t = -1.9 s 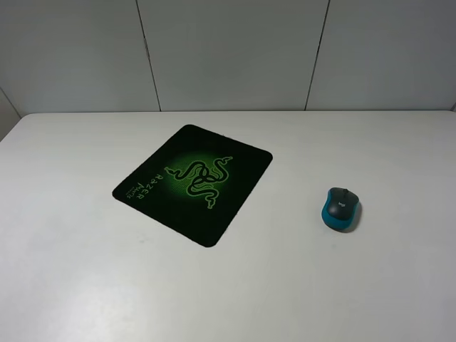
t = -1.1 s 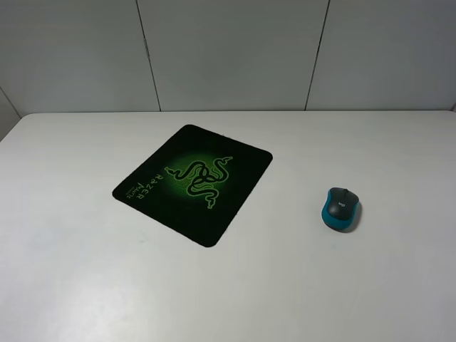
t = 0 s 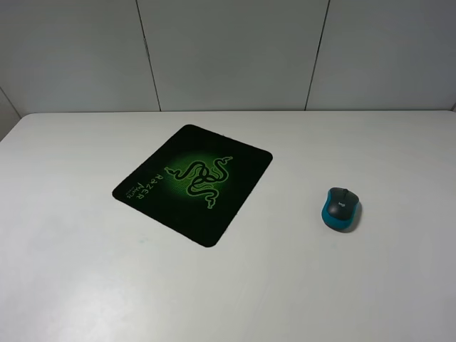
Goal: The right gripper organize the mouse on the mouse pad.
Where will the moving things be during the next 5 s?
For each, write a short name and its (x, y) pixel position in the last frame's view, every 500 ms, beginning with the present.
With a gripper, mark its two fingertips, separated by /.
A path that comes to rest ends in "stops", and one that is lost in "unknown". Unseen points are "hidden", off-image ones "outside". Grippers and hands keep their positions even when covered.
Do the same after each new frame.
teal and black computer mouse: (341, 209) (341, 209) (341, 209) (341, 209) (341, 209) (341, 209) (341, 209) (341, 209) (342, 208) (347, 200) (338, 189)
right gripper: outside outside (376, 145)/(454, 150) (354, 160)/(424, 167) (325, 181)/(385, 190) (315, 202)/(370, 209) (311, 210)/(365, 217) (319, 214)/(360, 218) (323, 215)/(358, 217) (327, 206)/(363, 209) (318, 195)/(355, 197)

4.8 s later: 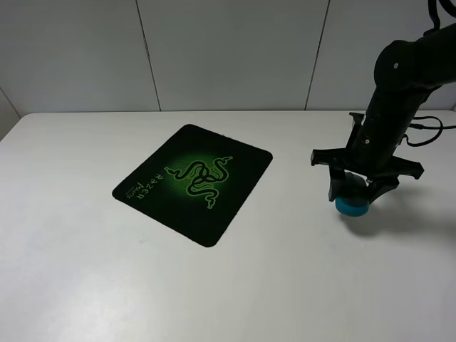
teal and black computer mouse: (351, 194) (310, 177) (268, 160) (237, 154) (220, 162) (204, 170) (203, 171) stops
right gripper: (331, 201)/(368, 204) (290, 183)/(327, 184) (250, 166)/(285, 164) (220, 160)/(254, 156) (205, 169)/(238, 164) (191, 178)/(222, 171) (187, 176)/(223, 167) (183, 174)/(225, 162) (179, 165)/(225, 152) (183, 143)/(235, 128) (225, 159)/(278, 135)

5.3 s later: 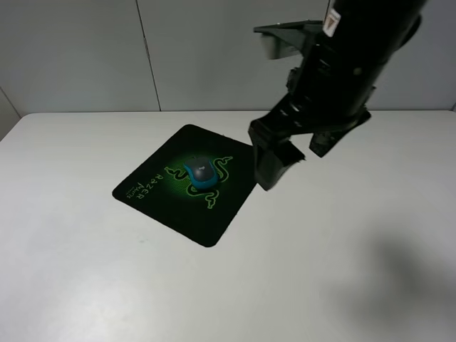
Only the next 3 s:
right gripper: (266, 190)/(318, 157) (373, 237)/(414, 194) outside outside outside outside outside

